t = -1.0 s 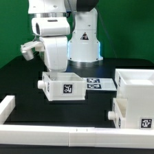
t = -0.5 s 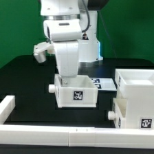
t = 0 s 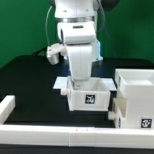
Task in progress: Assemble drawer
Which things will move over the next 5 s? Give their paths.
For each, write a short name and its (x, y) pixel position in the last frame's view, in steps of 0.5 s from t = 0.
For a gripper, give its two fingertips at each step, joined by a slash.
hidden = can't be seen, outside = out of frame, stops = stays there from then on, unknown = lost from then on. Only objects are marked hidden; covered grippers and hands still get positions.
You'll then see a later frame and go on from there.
white drawer with knob: (88, 94) (92, 93) (102, 95) (109, 97) (115, 99) (119, 100) (117, 101) (117, 101) (118, 101) (123, 101) (134, 99)
gripper: (77, 87)/(77, 86) (79, 84)/(79, 84) (91, 86)/(91, 86) (94, 88)/(94, 88) (99, 91)/(99, 91) (106, 90)/(105, 89) (107, 86)/(104, 80) (84, 78)/(79, 68) (82, 93)/(77, 81) (90, 97)/(87, 84) (105, 96)/(100, 83)

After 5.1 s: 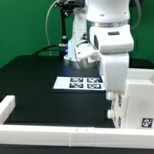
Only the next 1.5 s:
gripper: (108, 96)/(103, 83) (107, 96)/(102, 83) (95, 90)/(91, 78) (99, 95)/(94, 82)

